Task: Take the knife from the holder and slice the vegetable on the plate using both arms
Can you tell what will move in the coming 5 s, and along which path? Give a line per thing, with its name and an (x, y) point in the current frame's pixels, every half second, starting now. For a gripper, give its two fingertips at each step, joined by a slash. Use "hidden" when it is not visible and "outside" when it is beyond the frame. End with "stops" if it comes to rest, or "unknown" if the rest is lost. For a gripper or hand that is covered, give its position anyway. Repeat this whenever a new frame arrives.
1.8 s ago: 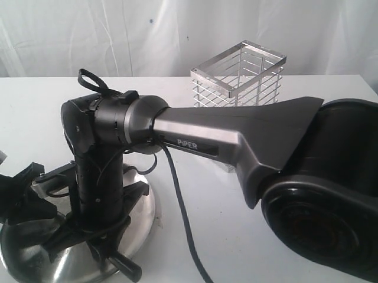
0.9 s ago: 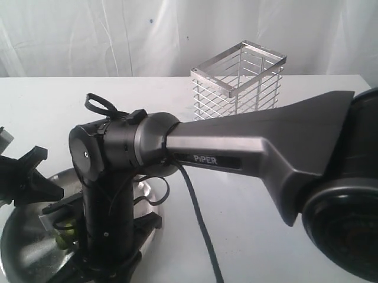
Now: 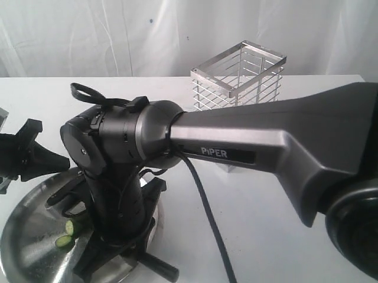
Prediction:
black knife: (127, 251) (119, 257) (113, 263) (119, 249) (118, 239) (103, 241) (90, 245) (109, 237) (101, 250) (97, 254) (96, 254)
green cucumber piece: (81, 224) hidden hidden (76, 217) (73, 213) stops
cucumber slice: (64, 242) (59, 246) (55, 249) (55, 243) (56, 241) (57, 241) (57, 241) (57, 241) hidden hidden hidden
left gripper: (68, 169)/(70, 160) (65, 157)/(66, 149) (61, 146)/(63, 139) (61, 141)/(62, 134) (61, 139)/(62, 132) (66, 126)/(67, 118) (75, 114)/(76, 104) (81, 130)/(83, 120) (79, 149)/(81, 140) (76, 164)/(79, 156) (75, 174)/(78, 166)
right gripper: (131, 265)/(140, 254) (123, 271)/(131, 260) (116, 276)/(124, 265) (123, 263)/(131, 251) (121, 252)/(129, 240) (104, 258)/(114, 248) (89, 266)/(102, 258) (110, 255)/(121, 248) (102, 265)/(114, 259) (99, 271)/(111, 264) (98, 271)/(110, 264)

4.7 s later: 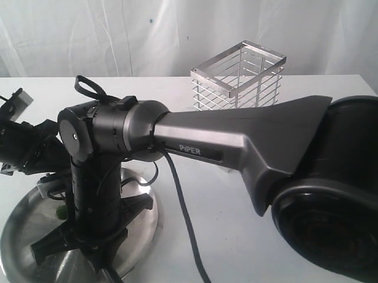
round steel plate: (79, 229) (79, 229) (79, 229) (79, 229) (79, 229) (79, 229) (79, 229) (79, 229) (80, 228) (81, 228) (87, 231)
left gripper: (76, 170)/(79, 162) (75, 176)/(78, 168) (75, 182)/(77, 173) (78, 182)/(81, 172) (77, 183)/(80, 173) (71, 188)/(75, 179) (66, 192)/(69, 184) (60, 196)/(64, 188) (58, 199)/(62, 191) (67, 189)/(70, 181) (74, 200)/(77, 192)
right gripper: (97, 273)/(109, 267) (99, 269)/(110, 263) (100, 265)/(111, 259) (99, 268)/(111, 261) (96, 275)/(107, 269) (95, 275)/(107, 269) (97, 273)/(109, 267) (98, 272)/(110, 265) stops

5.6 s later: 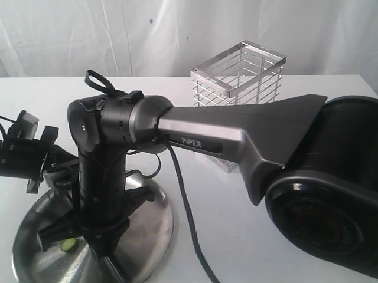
black knife: (97, 245) (94, 257) (98, 259) (103, 262) (110, 257) (123, 242) (136, 228) stops
left gripper: (83, 171)/(85, 162) (83, 149)/(84, 140) (85, 138)/(85, 128) (86, 126)/(87, 116) (76, 117)/(76, 106) (48, 110)/(48, 99) (20, 104)/(19, 93) (12, 134)/(15, 119) (6, 158)/(14, 140) (7, 157)/(18, 139) (7, 157)/(19, 140)
right gripper: (99, 262)/(111, 256) (96, 273)/(108, 267) (101, 277)/(113, 271) (107, 281)/(119, 274) (112, 278)/(128, 269) (115, 265)/(139, 251) (119, 252)/(151, 233) (112, 228)/(137, 194) (115, 201)/(132, 152) (154, 172)/(161, 121) (192, 152)/(193, 106)

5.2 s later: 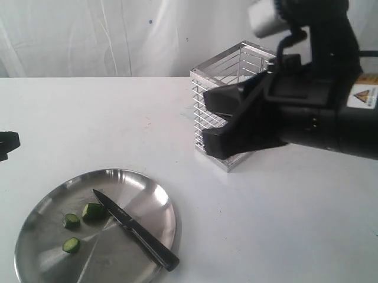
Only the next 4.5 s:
right gripper: (207, 144)/(206, 100) (264, 178)/(264, 144) (321, 211)/(322, 189) (367, 237)/(369, 224) stops

